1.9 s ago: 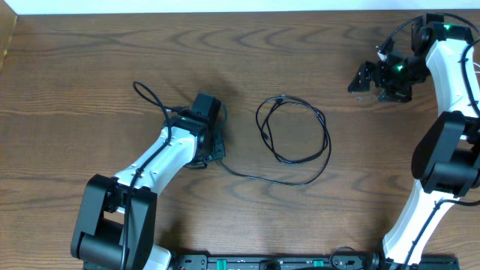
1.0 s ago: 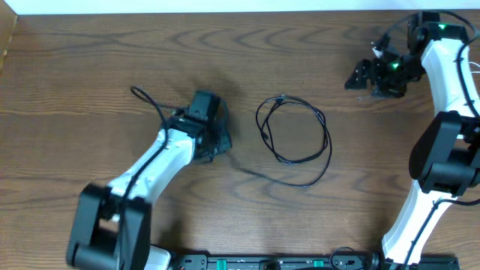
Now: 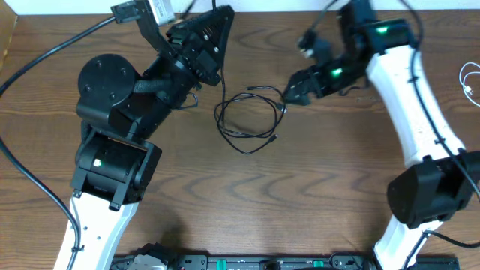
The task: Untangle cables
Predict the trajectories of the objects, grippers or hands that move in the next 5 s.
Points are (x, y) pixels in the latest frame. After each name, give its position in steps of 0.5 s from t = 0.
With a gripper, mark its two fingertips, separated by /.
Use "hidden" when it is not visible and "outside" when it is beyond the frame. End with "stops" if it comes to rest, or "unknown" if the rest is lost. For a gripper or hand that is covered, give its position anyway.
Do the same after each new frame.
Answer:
thin black cable: (239, 101) (215, 101) (200, 113) (193, 120) (191, 119) (191, 119) (229, 89) (296, 83) (372, 112) (407, 134) (373, 131)
black USB cable: (251, 119) (248, 121) (248, 123) (249, 124) (249, 125) (248, 127) (256, 131) stops
robot's left gripper: (229, 9)/(231, 9) outside outside outside outside outside (169, 0)/outside (242, 19)/(243, 18) (345, 67)/(346, 67) (370, 116)/(397, 121) (319, 129)/(349, 133)
robot's right gripper: (282, 99)/(306, 89) (241, 124)/(257, 104) (212, 145)/(215, 119) (202, 169)/(206, 142) (207, 165)/(211, 151) (206, 168)/(206, 167) (249, 132)/(249, 132) (339, 79)/(339, 79) (376, 92)/(376, 92) (411, 103)/(411, 103) (395, 110)/(395, 110)

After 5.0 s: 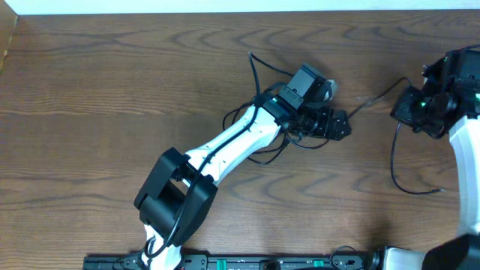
thin black cable: (373, 131) (343, 129) (315, 126) (297, 127) (279, 127) (278, 127) (278, 128) (278, 128) (289, 137) (299, 133) (332, 140)
robot's left gripper: (319, 129)/(349, 133) (266, 94)/(300, 95) (194, 74)/(230, 66) (193, 76)/(229, 68) stops
robot's right gripper: (395, 110)/(395, 110) (363, 104)/(363, 104) (305, 105)/(305, 105) (274, 120)/(278, 119) (269, 126)/(275, 123) (267, 126)/(273, 124) (257, 125)/(271, 126) (265, 133)/(275, 134) (281, 138)/(281, 138) (291, 119)/(291, 119) (419, 73)/(419, 73)

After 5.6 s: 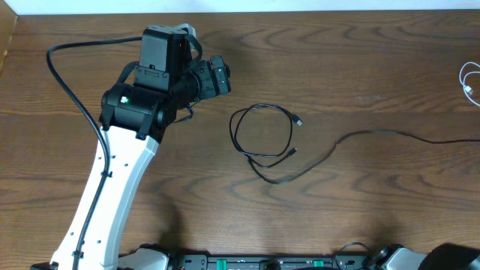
thin black cable: (371, 149) (403, 147) (409, 150) (409, 150) (409, 150) (409, 150) (418, 146) (441, 135) (463, 125) (475, 119) (473, 120)
robot's right gripper: outside outside outside (426, 114)/(448, 129) (397, 129)/(418, 142) (380, 165)/(397, 175) (390, 167)/(393, 170) (414, 121)/(414, 121) outside outside outside

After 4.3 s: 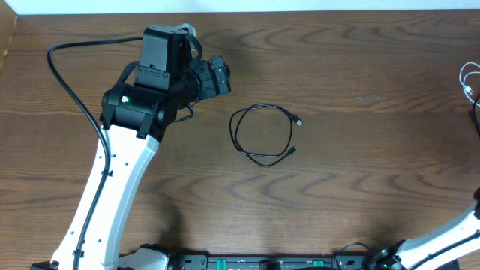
black USB cable: (264, 136) (264, 136) (264, 136) (264, 136) (264, 136) (264, 136) (266, 136) (277, 139) (292, 123) (350, 70) (437, 50)
robot's left gripper: (192, 79)/(229, 70) (192, 78)/(229, 70) (175, 78)/(213, 70) (119, 100)/(155, 83) (109, 108)/(144, 90) (109, 108)/(144, 90) (109, 109)/(145, 91) (110, 110)/(146, 92) (119, 108)/(153, 91) stops
robot's right gripper: outside outside (411, 54)/(437, 76) (284, 82)/(314, 76) (226, 132)/(248, 115) (228, 161)/(245, 145) (238, 160)/(248, 150) (252, 158)/(252, 158) (288, 106)/(288, 106) outside outside

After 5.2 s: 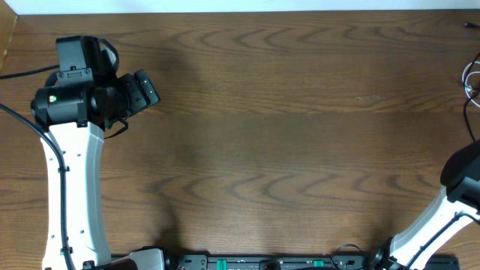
black USB cable: (473, 54) (451, 60) stops
robot's left gripper: (121, 109)/(155, 91) (121, 110)/(155, 92) (133, 106)/(169, 93) (140, 105)/(176, 94) (140, 105)/(176, 94) (140, 105)/(176, 94) (140, 105)/(176, 94) (140, 105)/(176, 94) (140, 105)/(176, 94) (140, 105)/(176, 94) (134, 107)/(171, 98)
robot's right gripper: outside outside (435, 28)/(469, 47) (362, 44)/(405, 42) (365, 96)/(411, 97) (367, 78)/(414, 77) (375, 92)/(429, 88) (371, 133)/(418, 133) (360, 148)/(402, 147) (358, 150)/(399, 150) (358, 150)/(399, 150)

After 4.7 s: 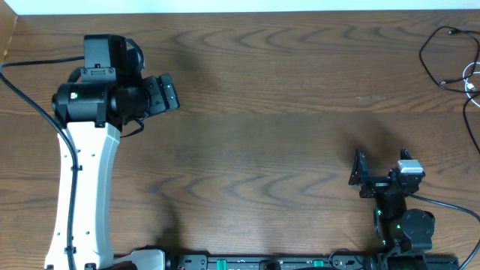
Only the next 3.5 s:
robot's left gripper: (140, 105)/(176, 94) (125, 114)/(165, 105) (111, 120)/(154, 115) (129, 144)/(167, 141) (138, 155)/(174, 151) stops

